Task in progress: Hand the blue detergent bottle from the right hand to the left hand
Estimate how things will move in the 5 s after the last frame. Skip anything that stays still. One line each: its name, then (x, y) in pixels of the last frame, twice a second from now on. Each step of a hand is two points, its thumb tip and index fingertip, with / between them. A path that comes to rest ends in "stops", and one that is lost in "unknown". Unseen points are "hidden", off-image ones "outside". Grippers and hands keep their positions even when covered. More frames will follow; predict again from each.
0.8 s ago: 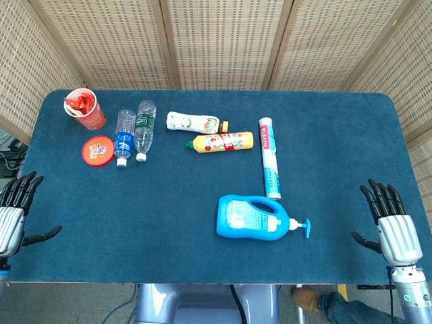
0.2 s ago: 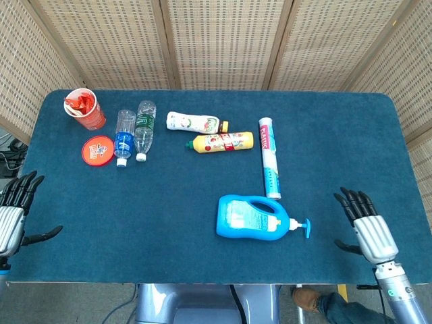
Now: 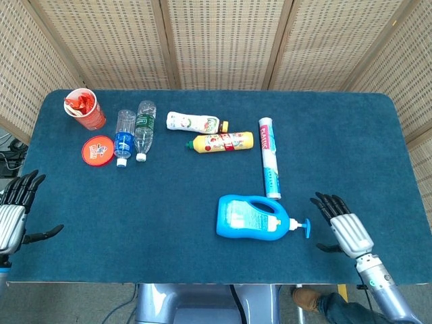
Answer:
blue detergent bottle: (255, 218) (255, 218) (254, 219) (250, 216) (246, 214) (230, 207) (203, 198) (189, 198) (186, 199) (181, 201) (179, 203)
left robot hand: (63, 225)/(45, 176) (65, 223)/(49, 173) (65, 223)/(49, 173) (66, 223)/(50, 172) (68, 222)/(52, 172) (83, 218)/(74, 166) (106, 208)/(104, 152) (144, 194)/(151, 142) (163, 194)/(174, 151) (179, 193)/(190, 162) (183, 190)/(190, 172)
right robot hand: (317, 245)/(311, 198) (300, 242)/(293, 205) (290, 238)/(286, 210) (288, 232)/(283, 208) (286, 224)/(280, 204) (272, 204)/(265, 189) (239, 191)/(231, 178) (220, 191)/(211, 178) (216, 192)/(207, 179) (211, 194)/(203, 181) (209, 196)/(201, 183)

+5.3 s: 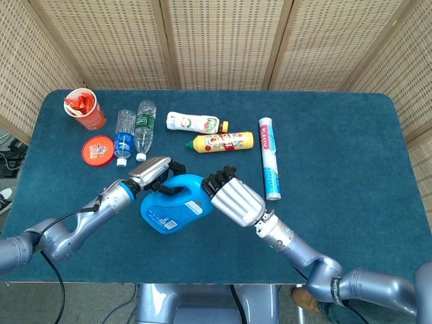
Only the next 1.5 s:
blue detergent bottle: (180, 202) (182, 201) (181, 195) (169, 188)
left robot hand: (182, 189)/(185, 173) (187, 189)/(188, 174) (184, 186)/(184, 170) (164, 182)/(161, 165)
right robot hand: (210, 196)/(202, 183) (213, 194)/(200, 176) (231, 180)/(217, 160) (286, 172)/(276, 137)

